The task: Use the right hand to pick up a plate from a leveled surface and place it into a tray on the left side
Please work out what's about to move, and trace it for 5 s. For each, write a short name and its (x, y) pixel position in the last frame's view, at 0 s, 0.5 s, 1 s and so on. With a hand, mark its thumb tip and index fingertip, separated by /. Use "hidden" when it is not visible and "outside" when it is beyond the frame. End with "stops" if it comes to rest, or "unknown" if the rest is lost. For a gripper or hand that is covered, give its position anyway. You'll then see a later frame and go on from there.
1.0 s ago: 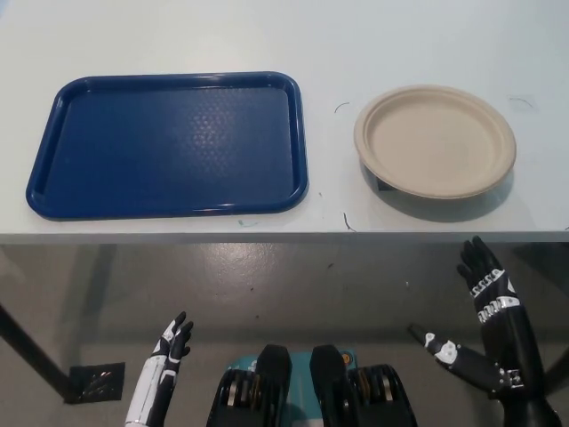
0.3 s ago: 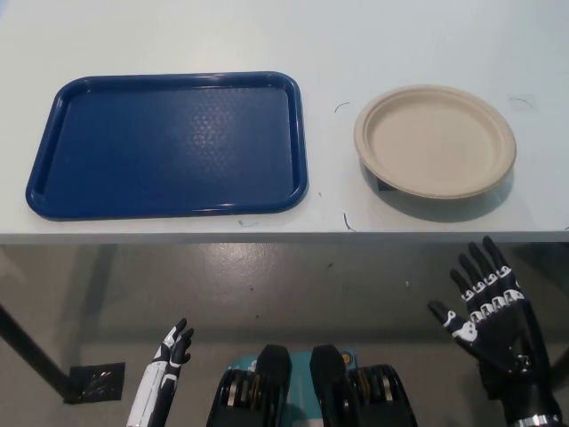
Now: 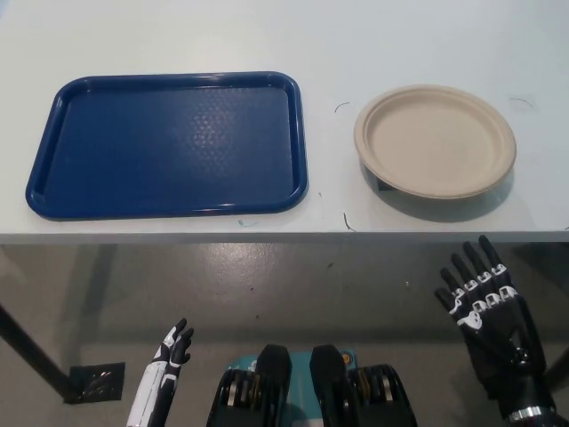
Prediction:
beige round plate: (435, 141) (435, 141) (435, 141) (435, 141) (435, 140) (434, 134) (434, 134) (434, 134) (456, 128) (468, 141) (434, 77)
left hand: (186, 337)/(184, 319) (185, 337)/(184, 319) (182, 330)/(181, 312) (181, 327)/(181, 309) (181, 326)/(181, 308) (181, 326)/(181, 308) (181, 325)/(181, 307) (181, 324)/(181, 306) (181, 326)/(181, 308) (181, 320)/(181, 301) (181, 318)/(180, 298)
right hand: (437, 291)/(482, 237) (447, 263)/(464, 226) (456, 227)/(446, 208) (455, 228)/(442, 214) (455, 220)/(440, 210) (454, 193)/(442, 190) (438, 188)/(427, 189) (437, 166)/(425, 181) (437, 148)/(436, 173) (440, 157)/(445, 180) (417, 116)/(422, 136)

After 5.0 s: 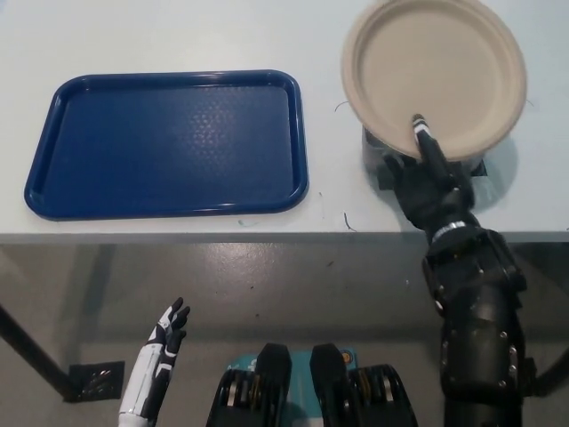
beige round plate: (434, 77) (366, 64) (243, 68) (200, 82) (196, 79) (194, 89) (213, 113) (224, 130) stops
left hand: (181, 318)/(180, 298) (180, 314)/(180, 294) (183, 314)/(184, 294) (189, 315)/(191, 293) (190, 318)/(192, 289) (193, 319)/(196, 287) (205, 324)/(199, 291) (203, 323)/(200, 293) (197, 320)/(200, 295) (198, 328)/(199, 310) (197, 342)/(198, 323)
right hand: (417, 116)/(422, 136) (357, 102)/(368, 121) (246, 103)/(264, 111) (199, 113)/(223, 110) (174, 101)/(210, 91) (165, 115)/(204, 95) (218, 175)/(249, 141) (296, 256)/(318, 201) (343, 360)/(360, 277) (397, 410)/(433, 333) (405, 408)/(448, 347)

